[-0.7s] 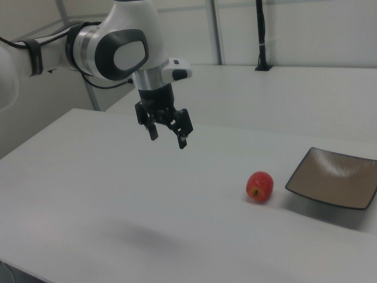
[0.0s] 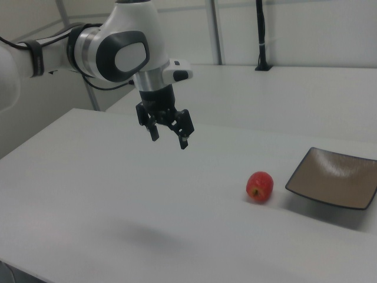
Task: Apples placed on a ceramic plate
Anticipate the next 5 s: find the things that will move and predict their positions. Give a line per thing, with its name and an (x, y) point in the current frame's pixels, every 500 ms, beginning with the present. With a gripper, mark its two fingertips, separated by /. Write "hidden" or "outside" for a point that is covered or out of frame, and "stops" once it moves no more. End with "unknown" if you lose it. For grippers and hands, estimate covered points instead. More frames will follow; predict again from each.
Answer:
red apple: (260, 187) (260, 187) (260, 187) (260, 187) (260, 187) (261, 186) (263, 185) (271, 176) (292, 165) (323, 168) (355, 172)
gripper: (184, 148)/(158, 140) (208, 147)/(182, 142) (241, 153)/(215, 150) (254, 164)/(228, 163) (259, 172)/(233, 173) (271, 177)/(244, 178) (275, 186)/(253, 188) (281, 176)/(261, 177) (296, 165)/(276, 164) (308, 162)/(287, 163) (312, 162)/(283, 163)

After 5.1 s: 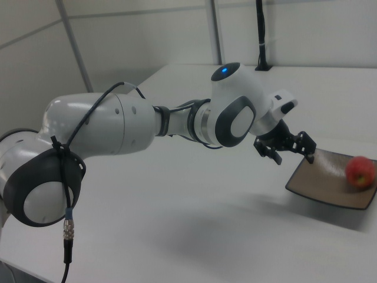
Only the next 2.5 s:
red apple: (361, 172) (353, 174) (346, 176) (341, 178) (338, 179) (334, 180)
gripper: (312, 161)/(283, 163) (312, 159)/(283, 161) (294, 151)/(265, 152) (247, 141)/(219, 138) (199, 144)/(173, 138) (175, 145)/(150, 138)

